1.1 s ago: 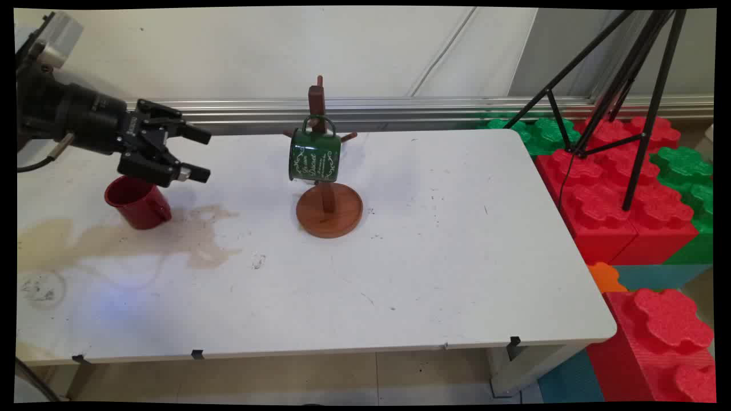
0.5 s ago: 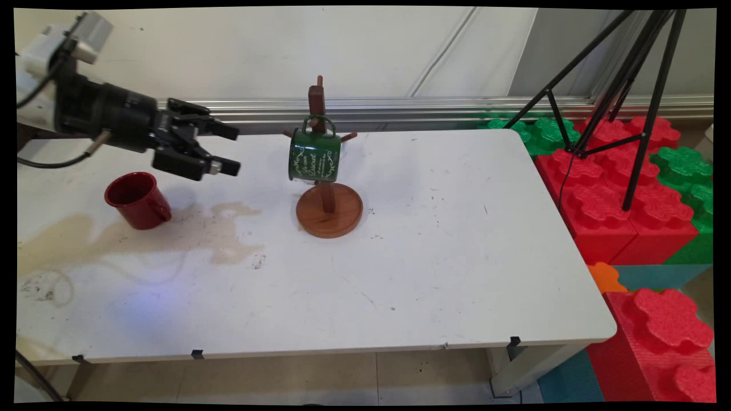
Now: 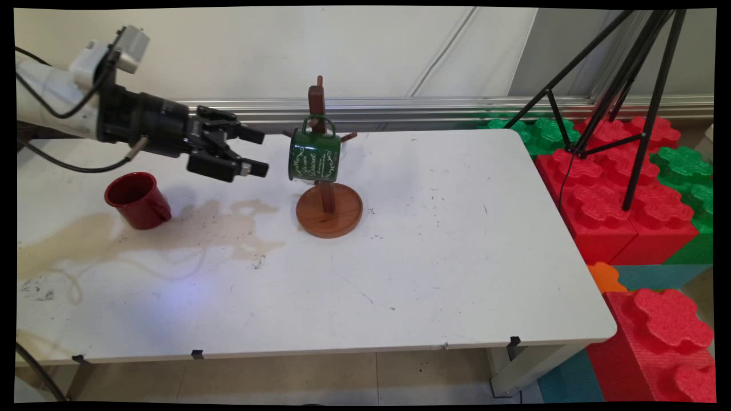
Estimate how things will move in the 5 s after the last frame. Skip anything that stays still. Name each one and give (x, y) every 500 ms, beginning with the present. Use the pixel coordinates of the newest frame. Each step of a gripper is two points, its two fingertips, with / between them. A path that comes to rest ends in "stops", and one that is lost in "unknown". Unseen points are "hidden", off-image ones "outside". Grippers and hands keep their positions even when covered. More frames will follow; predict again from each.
green mug: (314, 154) (314, 154) (315, 153) (316, 151) (316, 152) (308, 162) (297, 175) (287, 187) (263, 196) (237, 205) (210, 213)
robot gripper: (267, 170)/(264, 138) (287, 171)/(281, 140) (298, 169)/(293, 149) (309, 167)/(305, 158) (310, 170)/(306, 163) (300, 181)/(298, 174) (288, 194)/(287, 187) (275, 207)/(275, 201) (250, 216)/(251, 209) (222, 223)/(223, 217) (194, 231)/(195, 225)

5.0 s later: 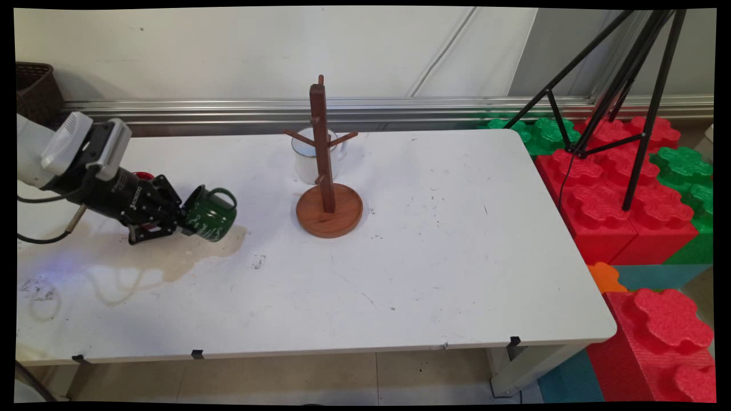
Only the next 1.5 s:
green mug: (210, 213) (202, 218) (193, 222) (186, 226)
robot gripper: (194, 231)/(195, 225) (186, 234)/(188, 223) (177, 238)/(180, 221) (170, 241)/(174, 219)

